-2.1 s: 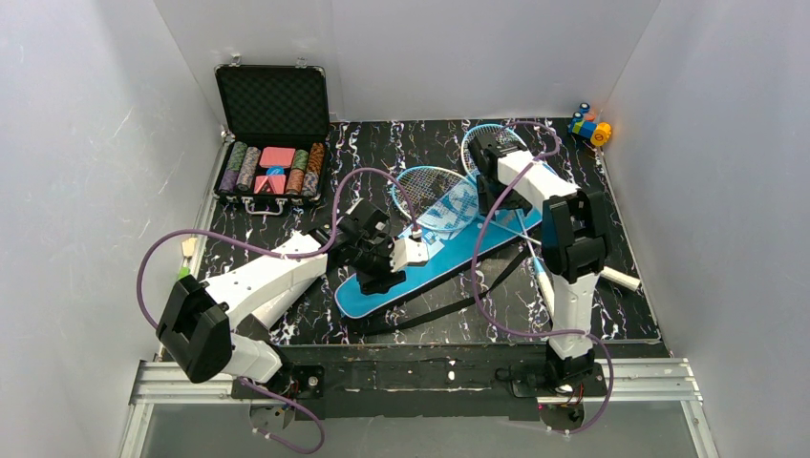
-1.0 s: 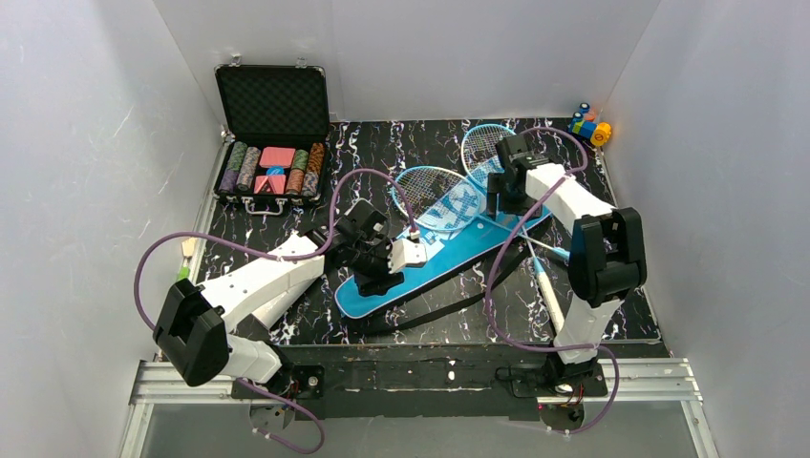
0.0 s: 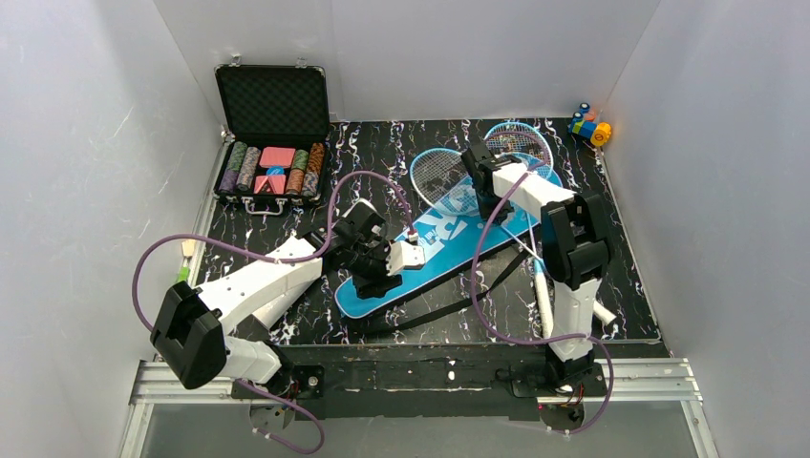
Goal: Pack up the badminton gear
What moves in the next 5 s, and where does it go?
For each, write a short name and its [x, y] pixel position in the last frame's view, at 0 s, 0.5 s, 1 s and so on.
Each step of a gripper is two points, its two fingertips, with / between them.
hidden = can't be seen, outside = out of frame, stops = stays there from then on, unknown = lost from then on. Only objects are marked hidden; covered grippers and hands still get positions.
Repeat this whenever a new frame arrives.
blue badminton racket: [504, 229] [504, 227] [504, 226] [505, 224] [505, 224] [506, 223] [507, 221] [508, 220] [524, 225] [534, 228] [534, 229]
blue badminton racket: [528, 221] [528, 221] [528, 221] [528, 221] [528, 221] [528, 221] [528, 221] [527, 221] [512, 223] [508, 226] [527, 232]
robot's right gripper: [500, 222]/[500, 222] [510, 214]/[510, 214] [494, 220]/[504, 219] [492, 225]/[494, 225] [502, 206]/[502, 206] [488, 221]/[507, 219] [488, 225]/[504, 223] [498, 213]/[517, 212] [494, 219]/[511, 218] [502, 214]/[502, 214] [518, 209]/[518, 209]

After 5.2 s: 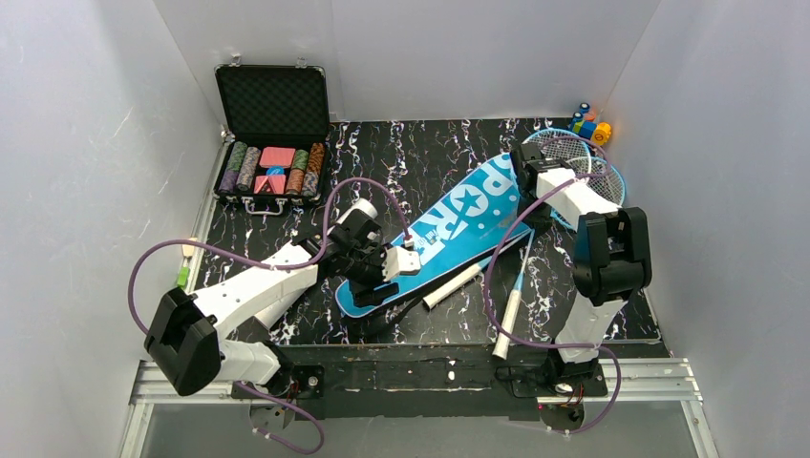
blue racket bag: [458, 228] [457, 228] [455, 227] [446, 226] [438, 227] [431, 229] [424, 235] [412, 258] [408, 272] [406, 271] [407, 262]
blue badminton racket: [534, 229] [534, 229] [534, 229] [532, 231] [526, 234] [522, 235] [521, 235] [510, 234] [491, 232] [482, 232] [481, 232]
blue badminton racket: [534, 234] [533, 244] [532, 249] [532, 252] [528, 256] [524, 258] [524, 258] [522, 258] [515, 258] stops
robot's left gripper: [378, 283]/[381, 303] [383, 289]/[383, 310] [387, 295]/[387, 295] [387, 247]/[387, 247] [374, 257]/[374, 257] [369, 262]/[369, 262] [361, 254]/[369, 289] [395, 228]/[404, 265] [411, 225]/[420, 256] [398, 245]/[409, 281] [401, 229]/[419, 262]
robot's right gripper: [537, 226]/[537, 226] [533, 235]/[544, 238] [512, 227]/[526, 234] [449, 234]/[465, 242] [433, 236]/[445, 251] [449, 228]/[457, 244] [462, 226]/[462, 226] [436, 225]/[436, 225] [431, 230]/[431, 230] [423, 226]/[423, 226] [415, 224]/[415, 224]

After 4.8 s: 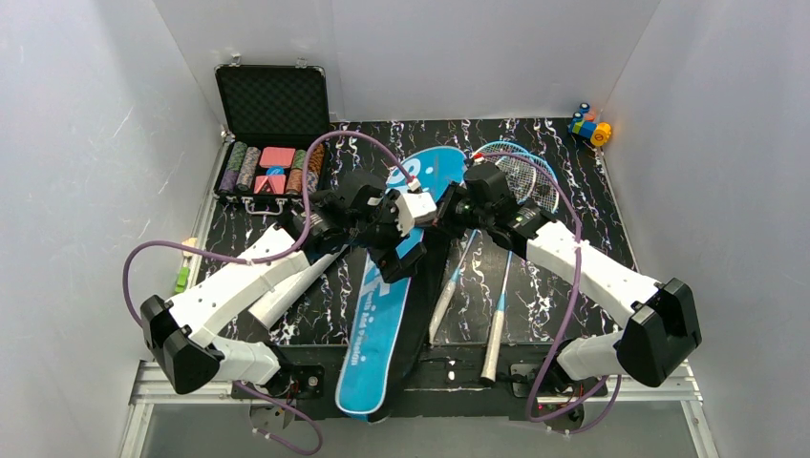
blue racket bag: [404, 267] [413, 254] [415, 253] [410, 265] [402, 266] [393, 264] [384, 259] [378, 253] stops
blue badminton racket: [511, 258] [511, 258] [511, 258] [511, 258] [511, 258] [511, 258] [511, 258] [511, 258] [511, 258] [512, 259] [509, 278]
robot's left gripper: [401, 237]/[416, 272] [402, 228]/[421, 261] [403, 230]/[423, 262] [396, 231]/[417, 263] [400, 238]/[406, 247] [389, 235]/[389, 235] [382, 221]/[382, 221] [379, 212]/[379, 212] [375, 208]/[375, 208] [373, 209]/[373, 209] [380, 213]/[380, 213]
robot's right gripper: [417, 222]/[417, 222] [413, 221]/[413, 221] [413, 223]/[414, 223] [414, 226]/[414, 226] [416, 221]/[416, 221] [424, 212]/[435, 221] [491, 224]/[510, 243] [494, 249]/[513, 262] [498, 253]/[514, 263] [508, 266]/[508, 266] [500, 278]/[500, 278]

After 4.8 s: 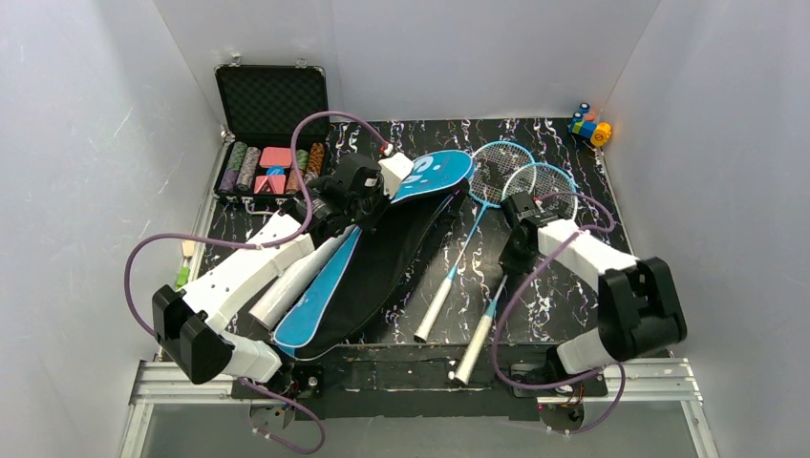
blue racket bag: [376, 249] [383, 242] [385, 238] [382, 240] [379, 236] [381, 249] [385, 241] [390, 259] [386, 257] stops
blue badminton racket: [514, 264] [497, 308] [450, 326] [422, 308] [416, 279] [408, 254] [406, 238] [403, 259] [401, 262] stops
robot's left gripper: [376, 210]/[376, 210] [384, 212]/[384, 212] [389, 214]/[389, 214] [390, 215]/[390, 215] [390, 219]/[390, 219] [385, 217]/[385, 217] [391, 229]/[391, 229] [394, 227]/[394, 227] [393, 233]/[393, 233] [388, 234]/[388, 234] [379, 236]/[379, 236]
robot's right gripper: [508, 272]/[508, 272] [495, 310]/[495, 310] [476, 343]/[476, 343] [450, 340]/[450, 340] [423, 290]/[423, 290] [415, 273]/[415, 273] [403, 247]/[403, 247] [405, 238]/[406, 239] [392, 235]/[417, 245] [451, 221]/[474, 235] [458, 231]/[478, 240]

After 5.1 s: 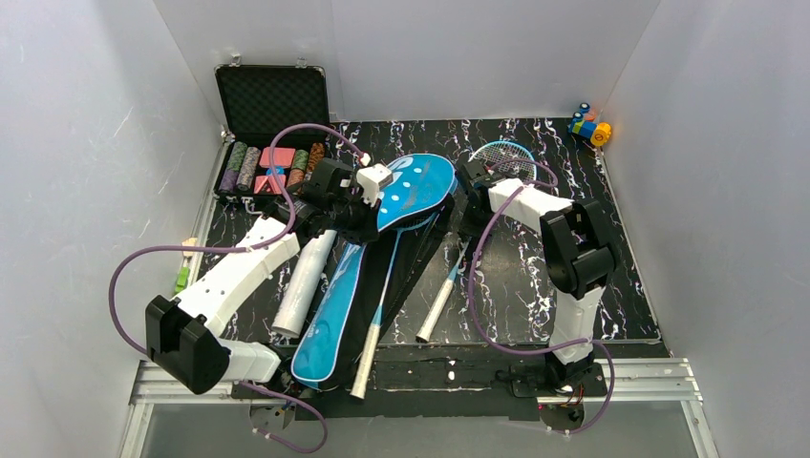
blue badminton racket: [475, 230] [468, 263] [461, 296] [451, 323] [417, 299] [416, 273] [411, 262] [405, 274] [410, 279] stops
blue badminton racket: [396, 266] [398, 259] [401, 253] [402, 248] [400, 257] [398, 261] [396, 259] [395, 267] [401, 273] stops
robot's left gripper: [377, 235]/[377, 235] [378, 234]/[378, 234] [390, 220]/[390, 220] [395, 218]/[395, 218] [394, 226]/[394, 226] [394, 234]/[394, 234] [387, 232]/[387, 232] [394, 241]/[394, 241] [395, 241]/[395, 241] [394, 242]/[394, 242] [388, 244]/[399, 252]
robot's right gripper: [465, 239]/[473, 243] [486, 253]/[486, 253] [483, 327]/[483, 327] [453, 337]/[453, 337] [414, 293]/[414, 293] [416, 273]/[416, 273] [404, 260]/[414, 260] [409, 257]/[426, 260] [413, 257]/[428, 261] [414, 261]/[421, 263] [422, 256]/[422, 256]

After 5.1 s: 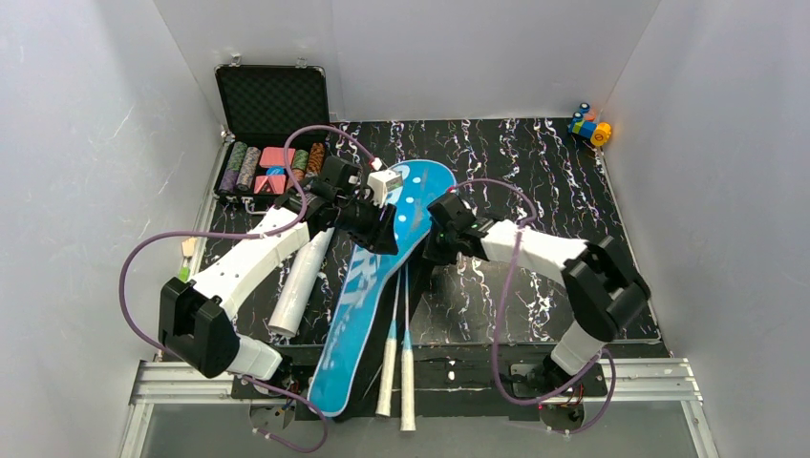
blue racket bag: [386, 271] [395, 278] [396, 281] [398, 284] [399, 286] stops
blue badminton racket: [411, 285] [408, 288] [403, 288] [398, 290] [396, 293] [393, 294] [393, 297] stops
blue badminton racket: [402, 278] [404, 282] [400, 281] [396, 283] [396, 285] [395, 285] [394, 289] stops
robot's left gripper: [389, 245]/[396, 250] [393, 246]/[411, 261] [401, 262]/[416, 285] [403, 265]/[415, 282] [404, 271]/[404, 272] [403, 273]/[403, 274] [402, 277]/[402, 277] [402, 280]/[402, 280] stops
robot's right gripper: [421, 259]/[421, 259] [424, 257]/[424, 257] [415, 244]/[415, 244] [411, 248]/[411, 248] [414, 245]/[424, 250] [442, 214]/[454, 225] [443, 201]/[454, 212] [441, 206]/[452, 217] [444, 210]/[449, 215] [447, 215]/[449, 217] [447, 216]/[451, 221]

